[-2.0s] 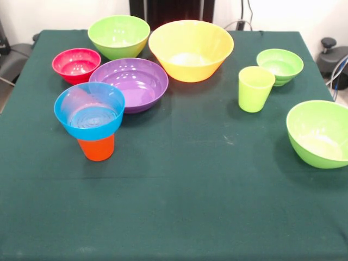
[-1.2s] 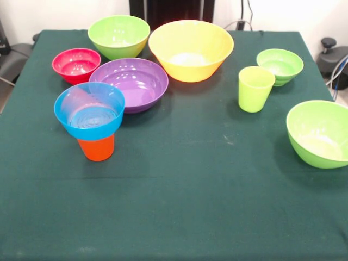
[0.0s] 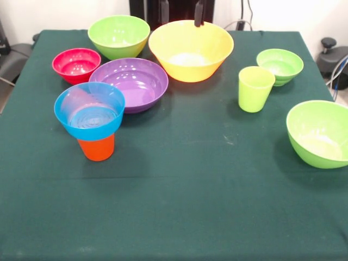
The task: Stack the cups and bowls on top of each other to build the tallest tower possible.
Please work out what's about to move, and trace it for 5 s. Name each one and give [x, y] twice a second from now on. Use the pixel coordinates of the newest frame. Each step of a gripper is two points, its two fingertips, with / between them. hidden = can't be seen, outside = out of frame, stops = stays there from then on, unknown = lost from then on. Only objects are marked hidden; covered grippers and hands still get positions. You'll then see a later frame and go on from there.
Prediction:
robot gripper: [165, 24]/[197, 26] [170, 44]/[201, 46] [184, 51]/[215, 54] [191, 54]/[220, 57] [204, 60]/[233, 64] [230, 68]/[261, 72] [254, 76]/[288, 80] [263, 94]/[298, 100] [258, 113]/[292, 119] [245, 127]/[277, 135] [243, 130]/[274, 138]

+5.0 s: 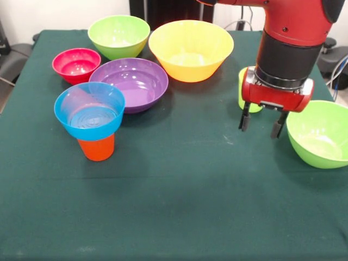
robot gripper: [243, 130]/[274, 138] [257, 116]/[290, 123] [269, 111]/[305, 117] [284, 110]/[321, 117] [296, 120]/[331, 126] [283, 123]/[316, 129] [267, 120]/[299, 126] [253, 127]/[284, 135] [251, 126]/[281, 133] [251, 111]/[282, 118] [249, 104]/[280, 110]

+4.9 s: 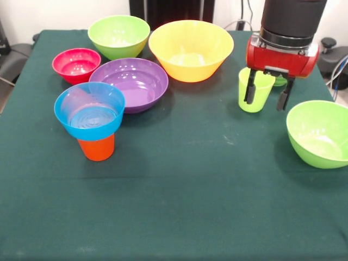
large green bowl: [325, 134] [325, 134] [325, 134] [325, 134] [325, 134] [325, 134] [319, 128] [315, 126] [320, 125] stops
robot gripper: [249, 104]/[280, 110] [249, 103]/[280, 110] [253, 103]/[284, 110] [268, 107]/[299, 114] [271, 115]/[302, 121] [264, 128]/[294, 133] [260, 140]/[290, 147] [261, 147]/[291, 154] [260, 133]/[291, 140] [259, 110]/[291, 118] [258, 105]/[291, 112]

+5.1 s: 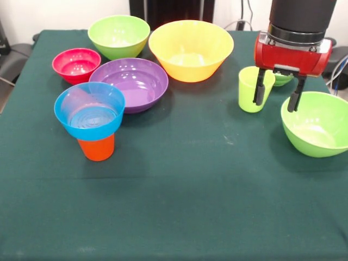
large green bowl: [320, 124] [320, 124] [320, 124] [320, 124] [320, 124] [317, 123] [312, 120] stops
robot gripper: [258, 105]/[291, 112] [257, 102]/[289, 108] [256, 99]/[286, 106] [264, 99]/[295, 105] [266, 107]/[296, 114] [261, 119]/[289, 125] [256, 129]/[283, 135] [256, 132]/[284, 137] [262, 132]/[290, 135] stops

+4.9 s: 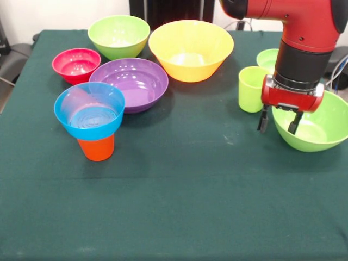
large green bowl: [312, 120] [309, 122] [308, 124] [313, 152] [310, 149] [304, 144] [251, 134] [240, 133] [250, 131] [239, 122] [232, 118]
robot gripper: [262, 132]/[291, 134] [257, 132]/[287, 134] [265, 131]/[281, 134] [271, 132]/[278, 133] [267, 130]/[275, 131] [260, 123]/[268, 125] [213, 110]/[219, 111] [209, 104]/[215, 102] [265, 84]/[271, 80] [306, 64]/[313, 59] [316, 60]/[324, 54]

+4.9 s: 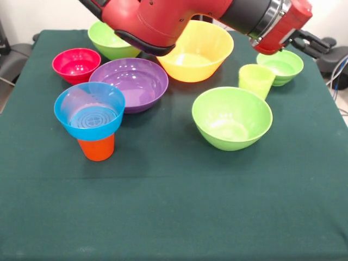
lime green cup: [255, 85] [254, 86] [251, 86] [245, 86] stops
robot gripper: [320, 57]/[328, 51] [299, 72]/[307, 68] [280, 78]/[288, 76] [259, 84]/[267, 84] [230, 92]/[238, 92] [214, 95]/[221, 95] [206, 94]/[213, 95] [194, 95]/[207, 97] [182, 97]/[203, 100] [175, 98]/[200, 103] [178, 101]/[202, 106]

